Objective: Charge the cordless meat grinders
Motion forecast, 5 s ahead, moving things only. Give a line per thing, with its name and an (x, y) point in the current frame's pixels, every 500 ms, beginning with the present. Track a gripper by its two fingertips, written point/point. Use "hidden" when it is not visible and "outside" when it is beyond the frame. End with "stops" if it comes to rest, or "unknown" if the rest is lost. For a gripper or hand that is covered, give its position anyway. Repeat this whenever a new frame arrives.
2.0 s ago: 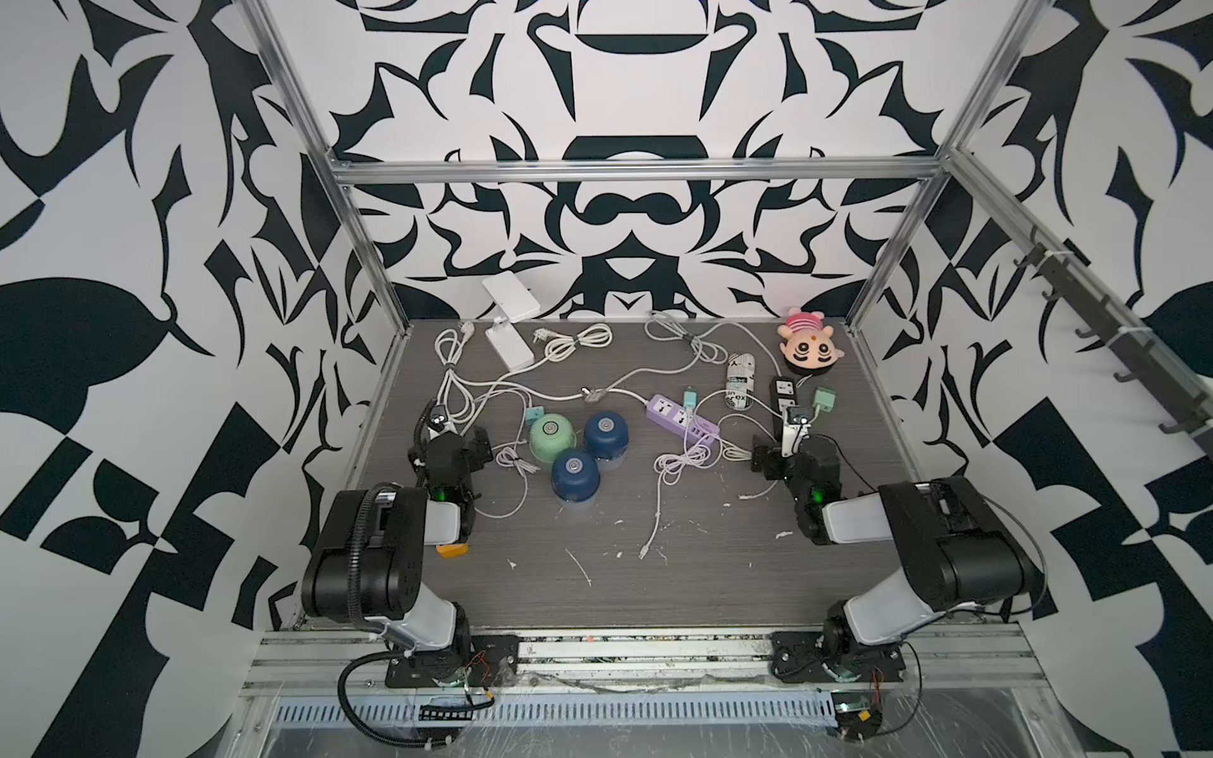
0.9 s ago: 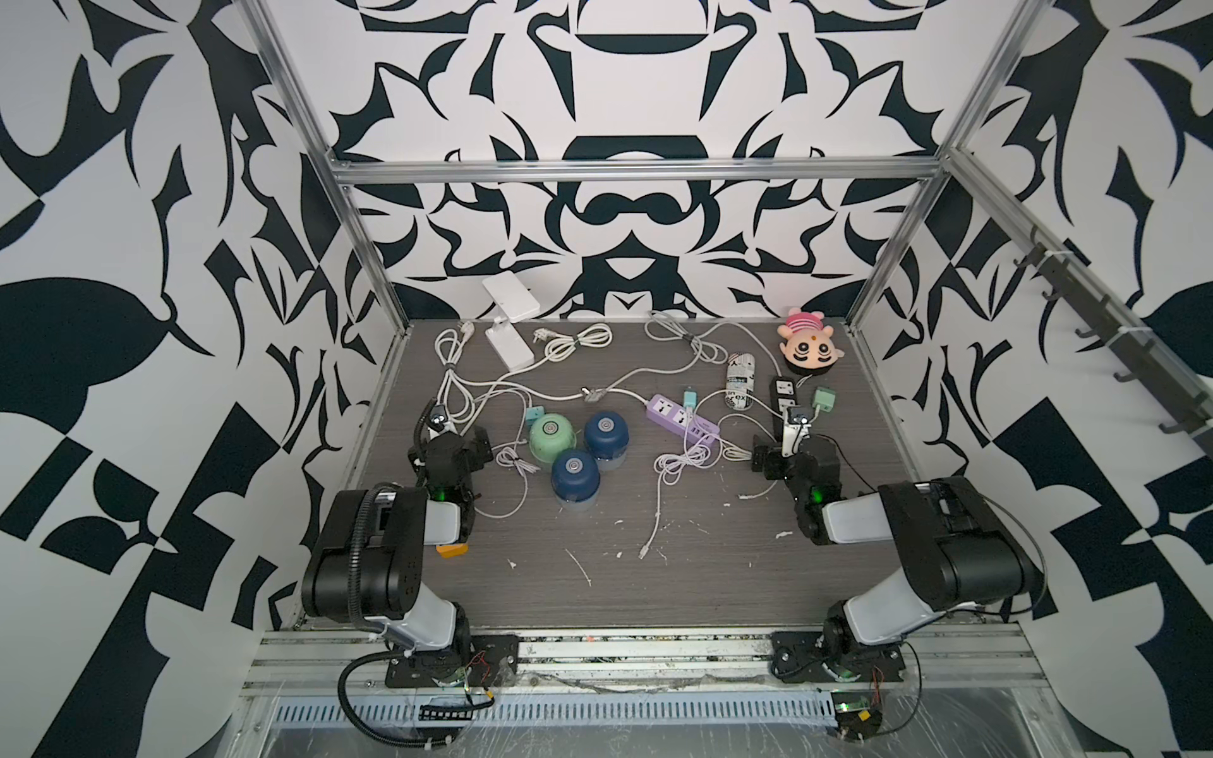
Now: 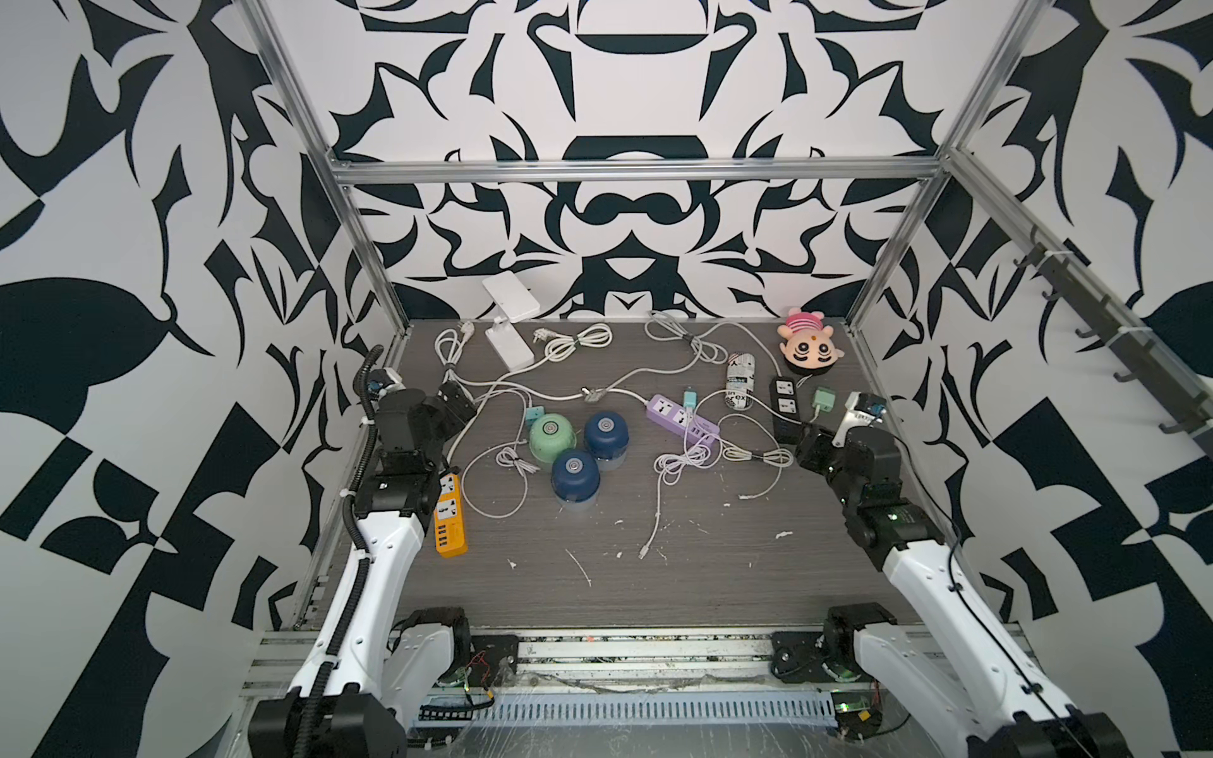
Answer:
blue cordless meat grinder: (576, 476) (576, 476) (576, 476) (576, 476) (577, 476) (589, 481) (614, 496) (626, 510) (614, 510) stops
robot's left gripper: (413, 416)/(456, 384) (505, 461)/(551, 443) (499, 462)/(547, 442) (469, 475)/(513, 447) (469, 479)/(510, 449) (470, 479)/(510, 449) (490, 475)/(529, 448) (508, 469)/(548, 444) (507, 467)/(547, 442) (528, 453)/(571, 434) (604, 453)/(646, 450)
robot's right gripper: (806, 423)/(829, 433) (717, 464)/(744, 469) (613, 441)/(657, 436) (549, 475)/(595, 456) (542, 481)/(587, 461) (545, 480)/(586, 461) (585, 496)/(627, 478) (587, 512)/(631, 499) (578, 509)/(628, 499) (643, 448)/(665, 447) (754, 476)/(779, 489)

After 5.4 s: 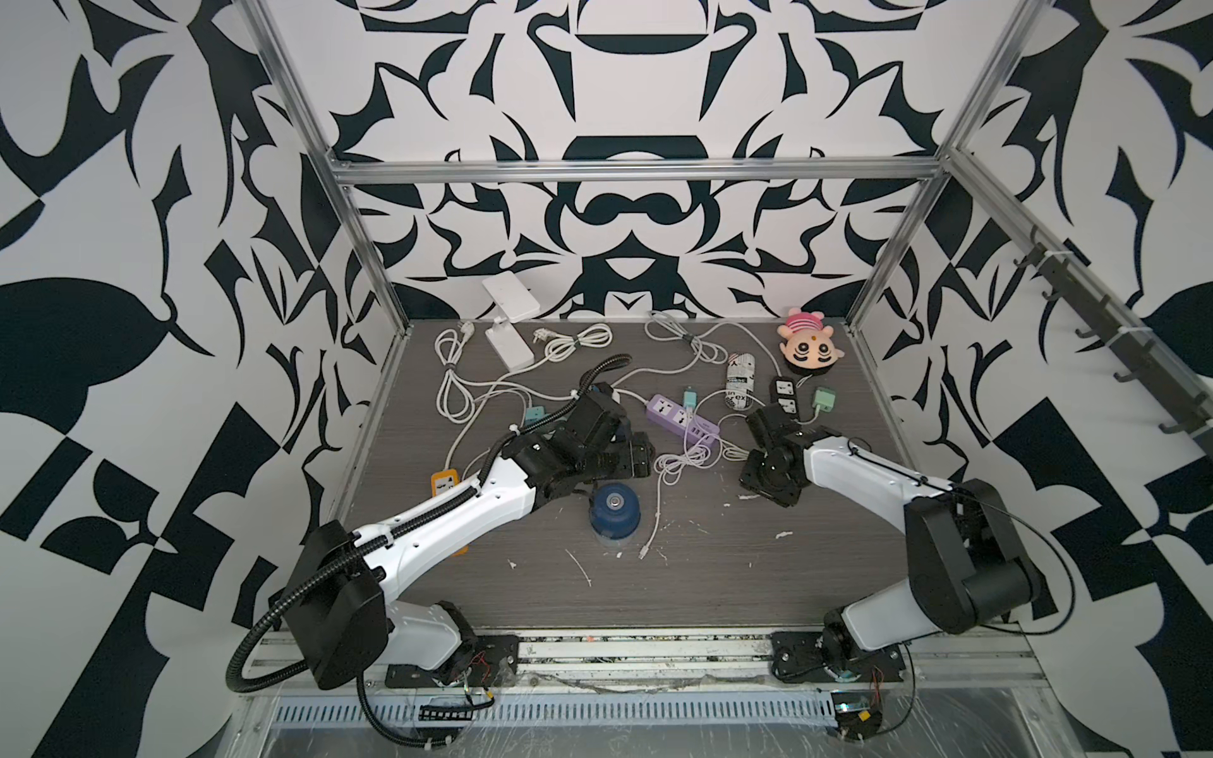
robot's left gripper: (611, 455)/(653, 452) (610, 453)/(652, 450) (609, 452)/(651, 449) (611, 451)/(652, 448) (611, 452)/(652, 449) (638, 455)/(672, 445) (675, 451)/(698, 432) (650, 441)/(675, 424) (620, 443)/(644, 424) stops
robot's right gripper: (745, 480)/(766, 491) (753, 469)/(769, 479) (755, 474)/(767, 482) (760, 476)/(769, 483) (762, 478)/(766, 480) (756, 477)/(756, 477) (762, 431)/(762, 431) (716, 460)/(730, 462) (707, 487)/(727, 484) (728, 478)/(747, 478) (744, 478)/(763, 482)

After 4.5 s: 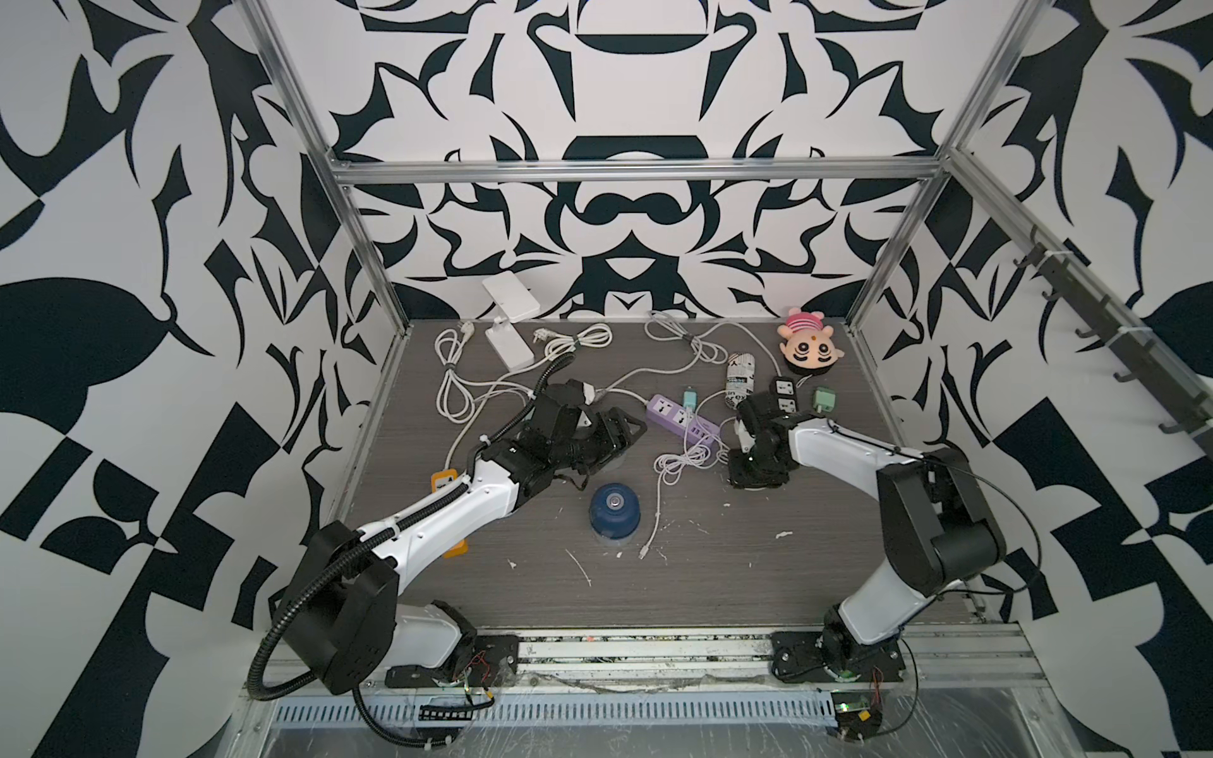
robot's left gripper: (621, 446)/(645, 427) (625, 450)/(649, 430) (629, 448)/(652, 429) (631, 446)/(656, 430) (634, 449)/(660, 433) (688, 464)/(711, 448) (706, 459)/(731, 444) (692, 456)/(720, 442) (680, 457)/(707, 443) (680, 457)/(707, 443) (695, 460)/(722, 447)
robot's right gripper: (728, 478)/(747, 478) (744, 478)/(763, 482) (755, 481)/(773, 488) (763, 484)/(778, 491) (768, 476)/(769, 476) (776, 469)/(776, 469) (771, 467)/(786, 478) (781, 473)/(799, 484) (771, 472)/(788, 483) (769, 453)/(771, 455) (777, 450)/(777, 450)

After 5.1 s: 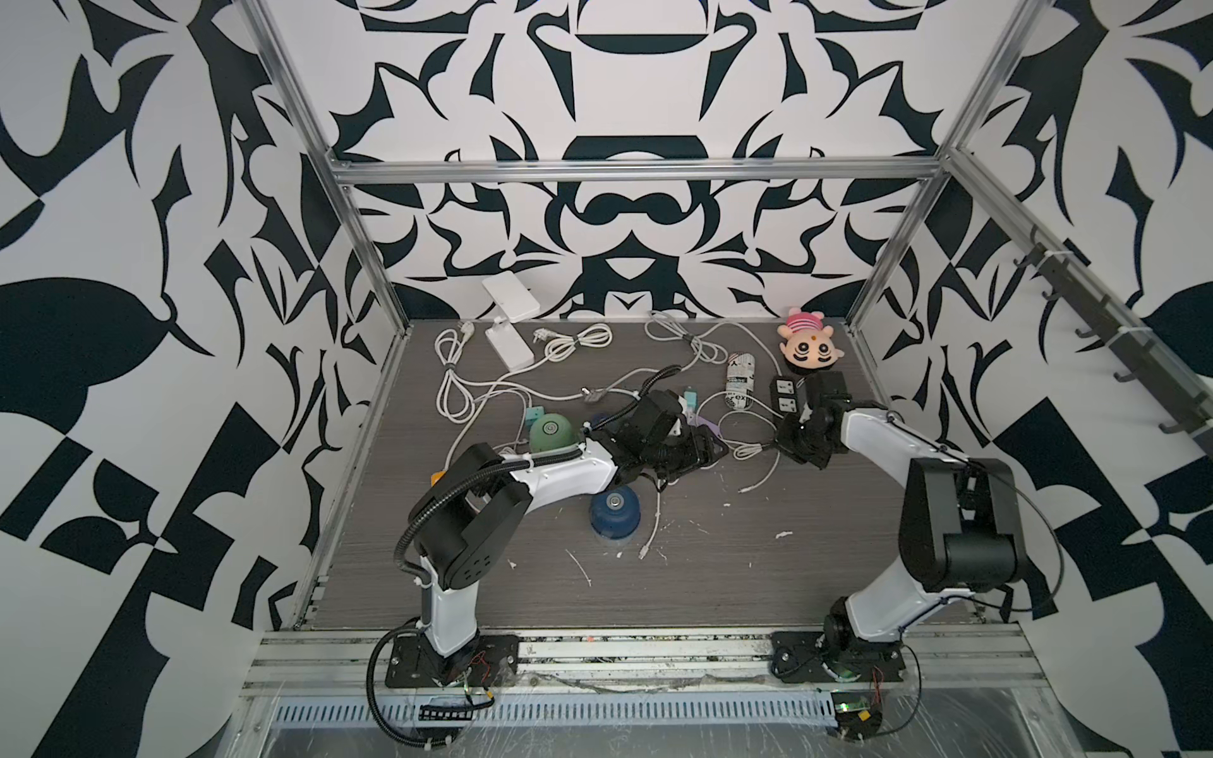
white charging cable with black tie: (758, 449) (760, 453) (760, 453) (761, 452) (762, 451) (762, 451) (763, 459) (765, 472) (764, 477) stops
robot's left gripper: (700, 462)/(727, 450) (712, 474)/(738, 467) (711, 480)/(737, 475) (704, 480)/(731, 476) (666, 449)/(694, 441) (652, 459)/(680, 450) (652, 459)/(681, 450) (653, 458)/(682, 450) (659, 451)/(688, 443) stops
robot's right gripper: (782, 447)/(782, 447) (786, 447)/(790, 450) (781, 462)/(798, 472) (781, 455)/(785, 457) (752, 426)/(772, 430) (734, 450)/(758, 442) (722, 451)/(741, 443) (745, 438)/(746, 438) (750, 430)/(753, 429) (735, 466)/(756, 465) (738, 476)/(761, 476)

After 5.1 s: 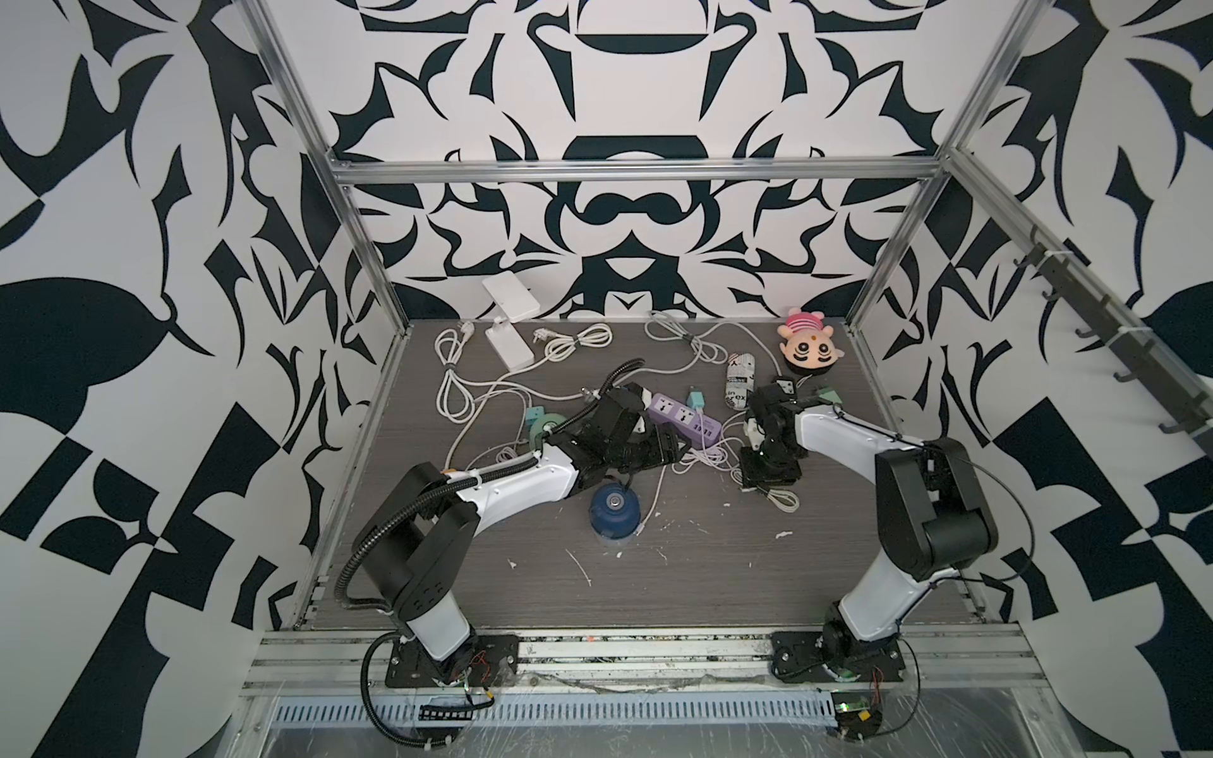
white charging cable with black tie: (766, 483) (768, 473) (767, 460) (760, 436) (752, 412) (750, 408) (748, 407) (747, 407) (747, 408) (750, 414) (739, 454)
robot's left gripper: (660, 451)/(690, 443) (661, 451)/(690, 442) (655, 437)/(682, 428) (679, 427)/(703, 426) (700, 440)/(726, 444) (716, 449)/(739, 457) (727, 461)/(748, 469) (736, 467)/(757, 475) (744, 471)/(755, 475) (727, 487)/(730, 488) (712, 482)/(715, 483)
robot's right gripper: (739, 481)/(760, 481) (753, 473)/(755, 473) (759, 438)/(761, 438) (754, 380)/(756, 380) (751, 368)/(752, 369) (749, 367)/(750, 368) (747, 366)/(748, 367) (746, 366)/(748, 367) (747, 365)/(749, 366) (758, 372)/(760, 373) (762, 413)/(776, 421)

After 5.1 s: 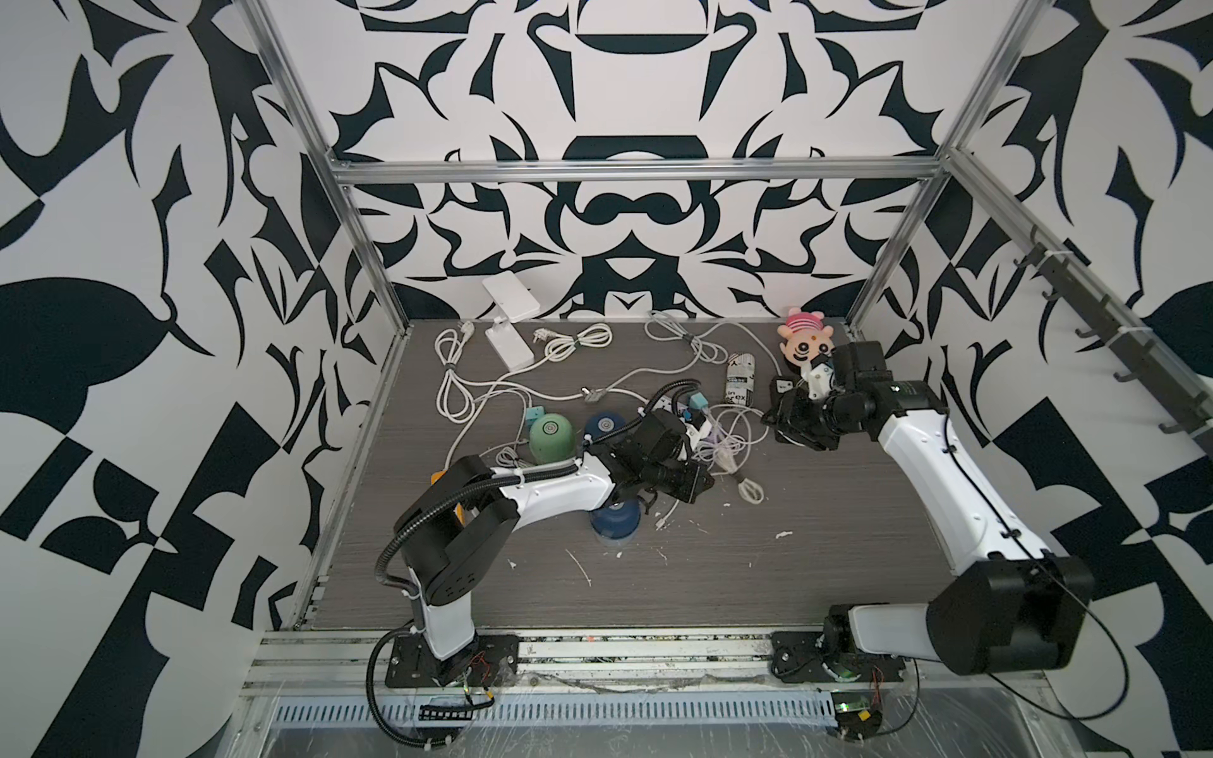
white charging cable with black tie: (737, 460) (710, 484) (692, 500) (675, 514) (678, 513) stops
robot's left gripper: (709, 481)/(712, 482) (689, 477)/(691, 478) (659, 477)/(662, 478) (656, 481)/(659, 481) (657, 483)/(659, 483) (616, 449)/(634, 443) (635, 443)/(651, 434) (652, 438)/(663, 433) (652, 435)/(660, 431) stops
robot's right gripper: (763, 417)/(781, 427) (728, 437)/(740, 438) (683, 471)/(692, 460) (661, 487)/(666, 475) (656, 478)/(656, 477) (666, 469)/(666, 469) (665, 464)/(666, 464) (655, 466)/(656, 466) (655, 466)/(655, 466) (652, 468)/(652, 468) (650, 464)/(667, 458)

